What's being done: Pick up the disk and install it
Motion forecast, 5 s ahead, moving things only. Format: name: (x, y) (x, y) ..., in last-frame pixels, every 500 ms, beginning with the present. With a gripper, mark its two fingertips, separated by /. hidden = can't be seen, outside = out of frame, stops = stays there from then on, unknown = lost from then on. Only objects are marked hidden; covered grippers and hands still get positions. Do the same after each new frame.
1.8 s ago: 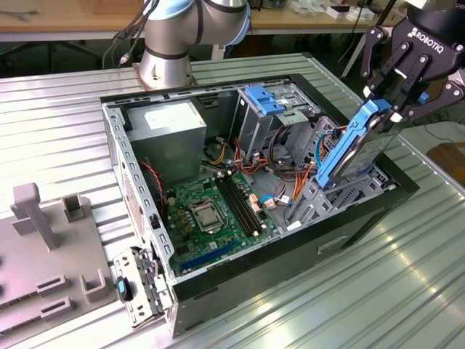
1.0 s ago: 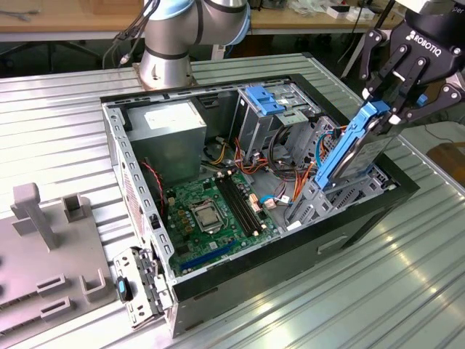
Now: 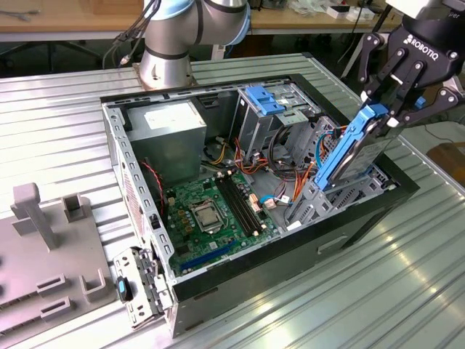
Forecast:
hard disk in blue caddy: (365, 146) (365, 145) (364, 144) (363, 143) (363, 144) (362, 146) (360, 148) (360, 149) (358, 152) (355, 155) (353, 158)
gripper: (364, 119)/(378, 132) (364, 119)/(378, 132) (364, 119)/(378, 132) (365, 119)/(379, 132) (362, 119)/(377, 131) (361, 121)/(375, 133) (360, 123)/(374, 135) (359, 124)/(373, 137) (358, 126)/(372, 139) (355, 130)/(369, 143) (352, 134)/(366, 147)

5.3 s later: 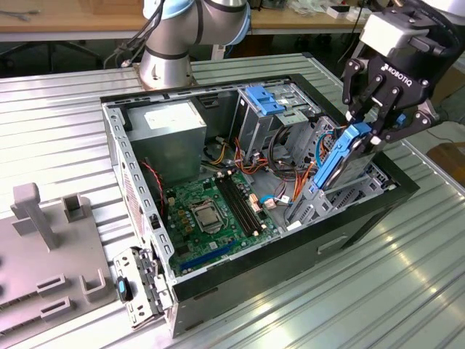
hard disk in blue caddy: (352, 160) (349, 163) (347, 166) (345, 169) (342, 172) (340, 174) (339, 176) (337, 178) (336, 180) stops
gripper: (351, 136)/(364, 149) (348, 140)/(361, 152) (346, 144)/(358, 156) (343, 147)/(356, 160) (341, 151)/(353, 163) (339, 154)/(351, 166) (337, 157)/(349, 169) (335, 161)/(346, 173) (333, 163)/(345, 175) stops

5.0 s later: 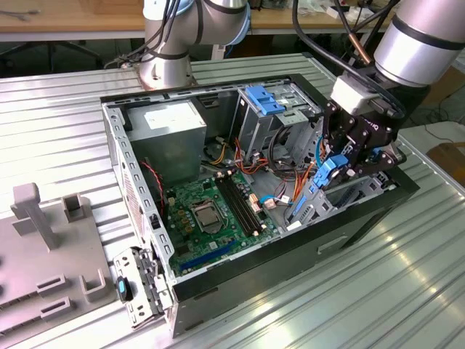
hard disk in blue caddy: (333, 182) (333, 182) (330, 187) (325, 196) stops
gripper: (332, 166)/(343, 177) (331, 166)/(343, 178) (331, 165)/(343, 178) (330, 164)/(345, 179) (333, 167)/(341, 176) (337, 172)/(337, 172) (337, 172)/(337, 172) (337, 172)/(337, 172) (337, 172)/(337, 172) (339, 171)/(340, 171) (351, 166)/(351, 166)

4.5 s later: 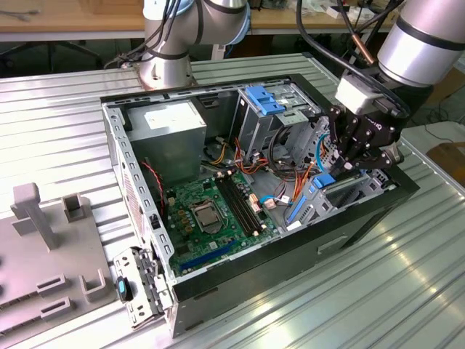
gripper: (339, 171)/(340, 171) (351, 166)/(351, 166) (352, 161)/(352, 162) (350, 157)/(350, 157) (356, 154)/(356, 154) (359, 152)/(359, 152) (356, 147)/(356, 147) (356, 144)/(356, 144) (356, 133)/(356, 133) (352, 128)/(352, 128) (353, 127)/(353, 128)

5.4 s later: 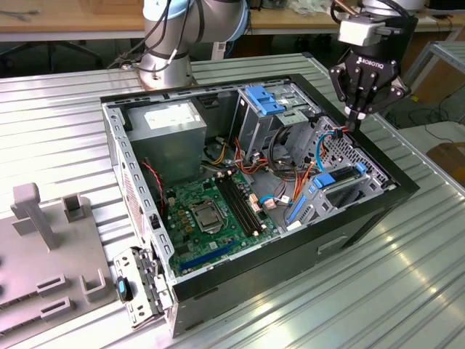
gripper: (354, 127)/(355, 127) (357, 127)/(357, 127) (358, 124)/(358, 124) (356, 123)/(357, 123) (357, 122)/(357, 122) (357, 121)/(357, 121) (357, 121)/(357, 121) (363, 122)/(363, 122) (363, 122)/(364, 122) (363, 121)/(363, 121) (362, 117)/(362, 117)

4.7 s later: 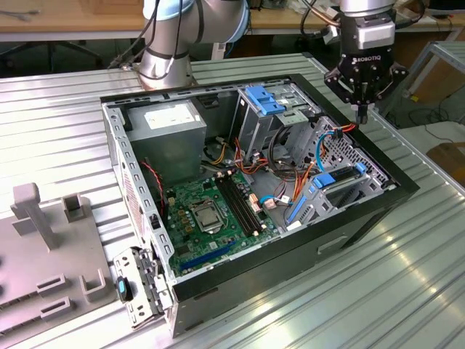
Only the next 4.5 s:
gripper: (363, 119)/(363, 119) (358, 115)/(359, 115) (353, 113)/(354, 113) (355, 113)/(355, 113) (352, 114)/(352, 113) (355, 113)/(356, 113) (355, 112)/(355, 112) (354, 111)/(354, 111) (353, 111)/(355, 111) (349, 113)/(360, 112)

